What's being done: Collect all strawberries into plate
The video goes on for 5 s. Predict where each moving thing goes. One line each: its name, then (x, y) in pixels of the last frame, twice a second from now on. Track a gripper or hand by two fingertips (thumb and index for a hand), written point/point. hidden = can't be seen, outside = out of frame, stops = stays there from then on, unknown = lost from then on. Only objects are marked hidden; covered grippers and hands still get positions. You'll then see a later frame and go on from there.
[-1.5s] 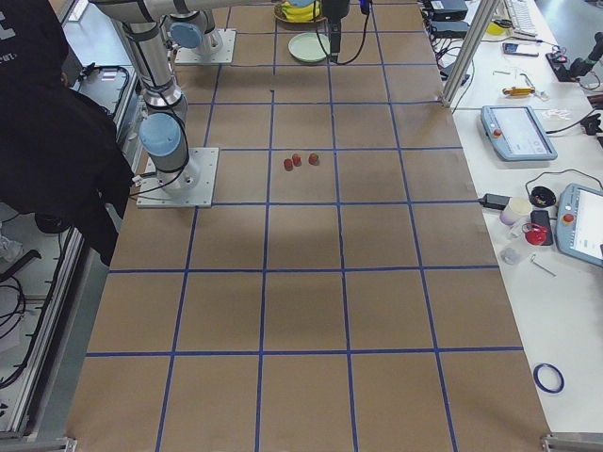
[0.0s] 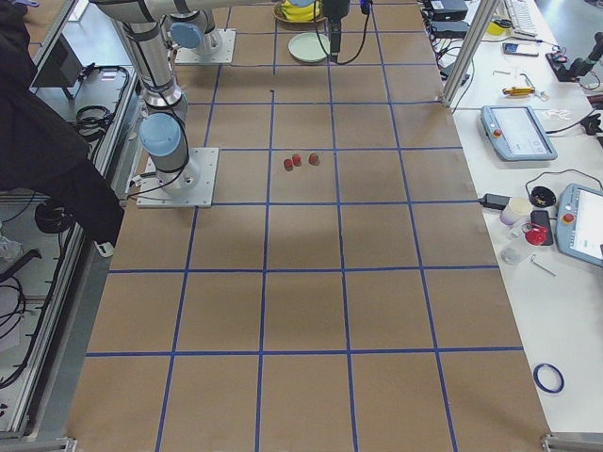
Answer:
red strawberry: (314, 159) (314, 159) (314, 159) (314, 159) (314, 159) (314, 159) (314, 159) (314, 159) (314, 158) (321, 138) (327, 118)
robot's right gripper: (333, 43)/(334, 61) (333, 48)/(333, 66) (332, 80)/(333, 98) (323, 118)/(325, 136) (311, 138)/(313, 155) (312, 144)/(314, 162) (312, 147)/(314, 164) (314, 150)/(315, 164) (314, 156)/(314, 162) (323, 146)/(324, 152) (330, 109)/(330, 116)

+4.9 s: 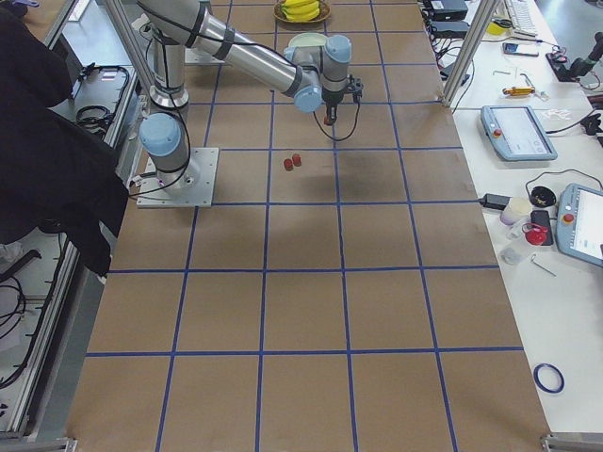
red strawberry: (328, 121) (325, 110) (322, 99) (320, 90) hidden hidden hidden hidden hidden hidden hidden
red strawberry: (297, 160) (297, 160) (297, 160) (297, 160) (297, 160) (297, 160) (297, 160) (297, 160) (296, 159) (296, 157) (302, 135)
human hand: outside outside outside (43, 158)/(45, 166) (39, 167)/(43, 174) (36, 171)/(40, 178) (34, 172)/(39, 179) (30, 172)/(35, 178) (25, 171)/(31, 178) (21, 171)/(27, 177) (24, 175)/(30, 182)
robot's right gripper: (329, 119)/(330, 125) (326, 87)/(325, 93) (319, 91)/(319, 97) (321, 85)/(320, 98) (322, 90)/(322, 107) (307, 120)/(311, 136) (296, 137)/(300, 154) (293, 144)/(298, 161) (293, 149)/(297, 164) (293, 153)/(295, 163) (301, 150)/(302, 156)

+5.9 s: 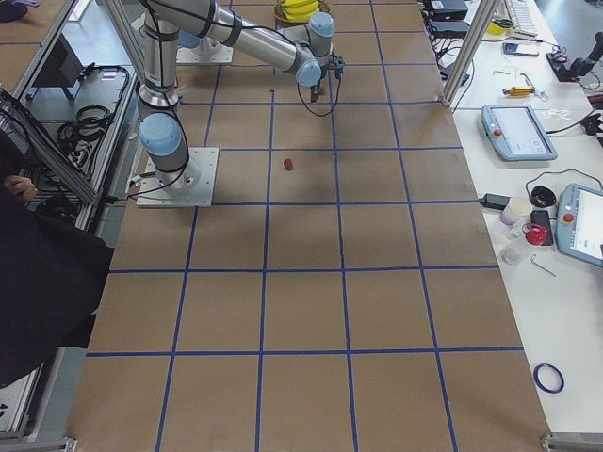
red strawberry: (313, 98) (307, 94) (301, 90) (297, 88) (295, 88) hidden hidden hidden hidden hidden hidden
red strawberry: (288, 165) (288, 165) (288, 165) (288, 165) (288, 165) (288, 165) (288, 165) (288, 165) (289, 164) (293, 157) (298, 151)
human hand: (30, 183)/(36, 191) (37, 167)/(43, 176) (44, 150)/(49, 160) (45, 146)/(50, 156) (40, 154)/(45, 163) (36, 163)/(41, 170) (37, 170)/(42, 177) (40, 175)/(46, 180) (41, 178)/(48, 185) (40, 180)/(46, 187) (39, 183)/(44, 188)
robot's right gripper: (313, 96)/(313, 102) (305, 85)/(305, 91) (299, 85)/(298, 91) (303, 77)/(302, 92) (306, 86)/(305, 100) (300, 110)/(304, 128) (287, 142)/(291, 159) (283, 152)/(287, 170) (287, 155)/(290, 172) (286, 161)/(287, 169) (296, 151)/(296, 158)

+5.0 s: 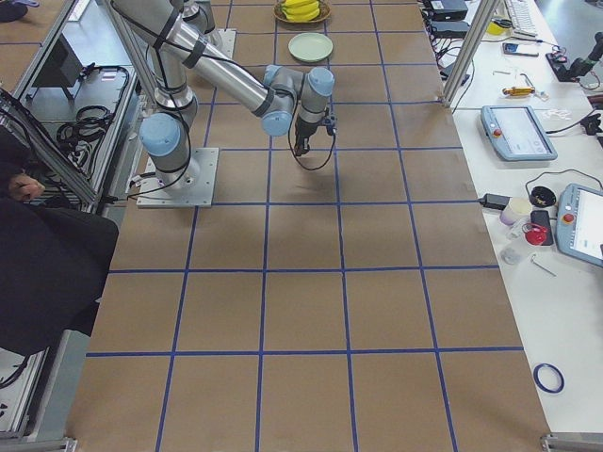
red strawberry: (298, 151) (306, 119) (310, 97) (308, 94) (305, 92) stops
human hand: (39, 183)/(44, 188) (39, 179)/(44, 185) (38, 177)/(44, 183) (38, 177)/(43, 183) (37, 177)/(42, 183) (36, 176)/(41, 182) (32, 174)/(38, 180) (28, 172)/(35, 178) (30, 171)/(36, 178) (33, 173)/(39, 179) (36, 175)/(42, 181)
robot's left gripper: outside/(320, 0) outside/(320, 0) outside/(320, 0) outside/(320, 0) outside/(320, 1) outside/(320, 0) outside/(320, 2) outside/(319, 6) (310, 22)/(311, 36) (299, 49)/(299, 64) (298, 67)/(295, 80)
robot's right gripper: (296, 150)/(297, 156) (307, 114)/(307, 121) (311, 91)/(310, 97) (306, 90)/(305, 96) (307, 82)/(305, 97) (316, 76)/(315, 93) (323, 65)/(322, 83) (330, 59)/(328, 77) (339, 57)/(337, 76) (339, 61)/(338, 80) (339, 62)/(337, 81)

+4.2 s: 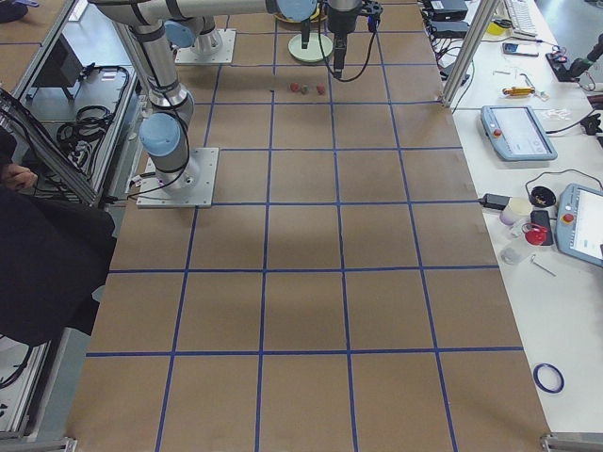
red strawberry: (294, 88) (294, 88) (294, 88) (294, 88) (294, 88) (296, 80) (299, 65) (303, 50) (305, 41) stops
robot's left gripper: (305, 34)/(306, 48) (298, 57)/(297, 71) (299, 71)/(295, 83) (298, 76)/(294, 88) (293, 80)/(290, 89) (293, 83)/(291, 88) (296, 77)/(294, 81) (301, 51)/(299, 56) (301, 38)/(300, 43) (304, 40)/(302, 46) (312, 39)/(310, 52)

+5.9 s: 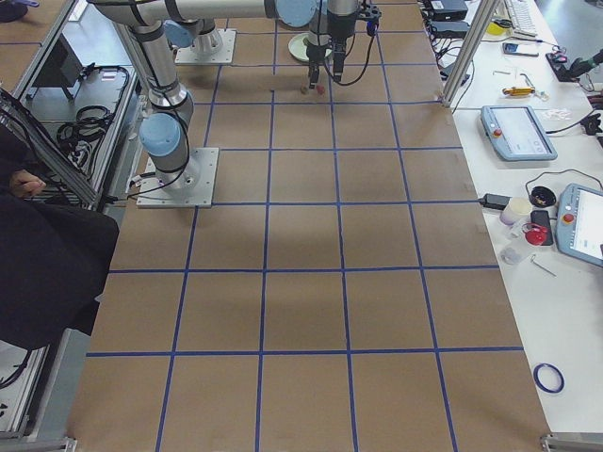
red strawberry: (303, 89) (303, 87) (303, 84) (302, 80) (300, 69) (298, 59) (297, 50) stops
robot's left gripper: (311, 77)/(312, 87) (307, 84)/(308, 93) (303, 87)/(303, 92) (306, 73)/(306, 78) (308, 47)/(307, 51) (305, 43)/(304, 48) (317, 46)/(316, 59) (324, 67)/(326, 80) (321, 82)/(324, 94) (321, 88)/(322, 94) (320, 73)/(320, 79)

